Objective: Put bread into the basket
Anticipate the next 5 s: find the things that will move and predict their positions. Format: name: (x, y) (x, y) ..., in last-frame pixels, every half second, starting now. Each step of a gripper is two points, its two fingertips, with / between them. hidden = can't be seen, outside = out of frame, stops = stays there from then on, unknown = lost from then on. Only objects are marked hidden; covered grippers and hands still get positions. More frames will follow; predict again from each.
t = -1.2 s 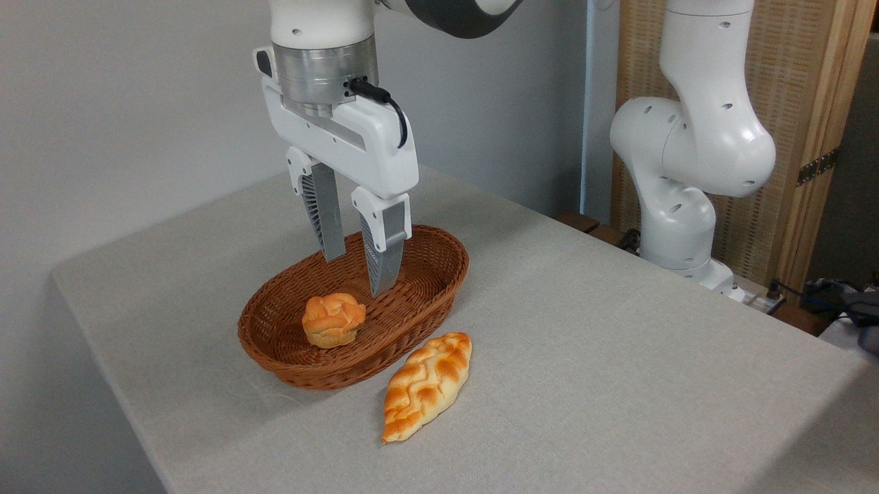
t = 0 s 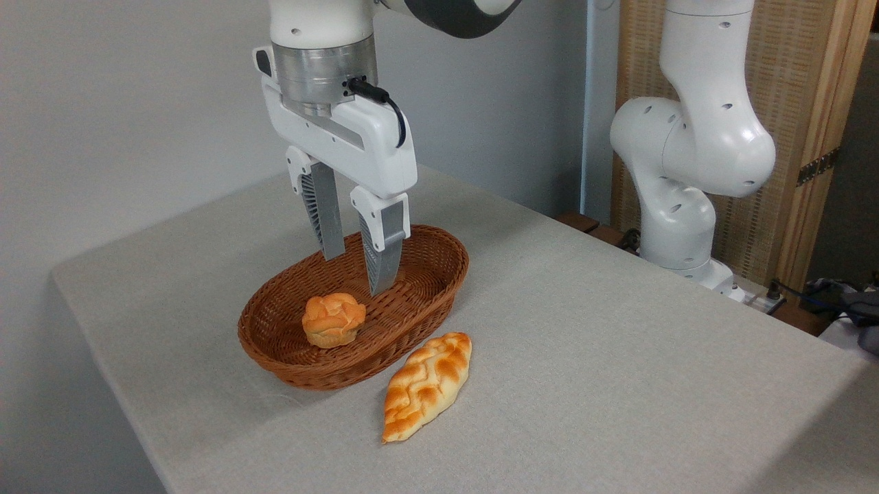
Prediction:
robot gripper: (335, 257)/(382, 291) (347, 254)/(390, 290) (363, 285)/(410, 320) (386, 349)/(449, 382) (379, 381)/(444, 411) (364, 403)/(428, 430) (367, 408)/(427, 434) (374, 409)/(431, 435) (380, 410)/(434, 435) (390, 414)/(422, 428) (396, 420)/(426, 434)

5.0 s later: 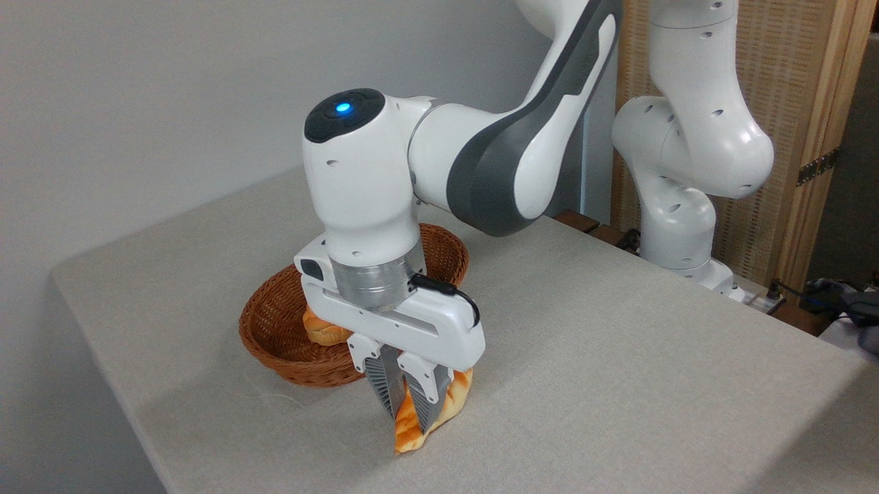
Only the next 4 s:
long braided bread: (433, 397) (435, 408) (420, 395) (388, 347) (357, 298) (350, 284) stops
robot gripper: (396, 420)/(426, 434) (396, 429)/(423, 440) (379, 409)/(407, 420) (347, 355)/(372, 368) (314, 302)/(338, 316) (309, 271)/(334, 291) (310, 247)/(338, 272) (306, 247)/(339, 275) (295, 243)/(339, 276)

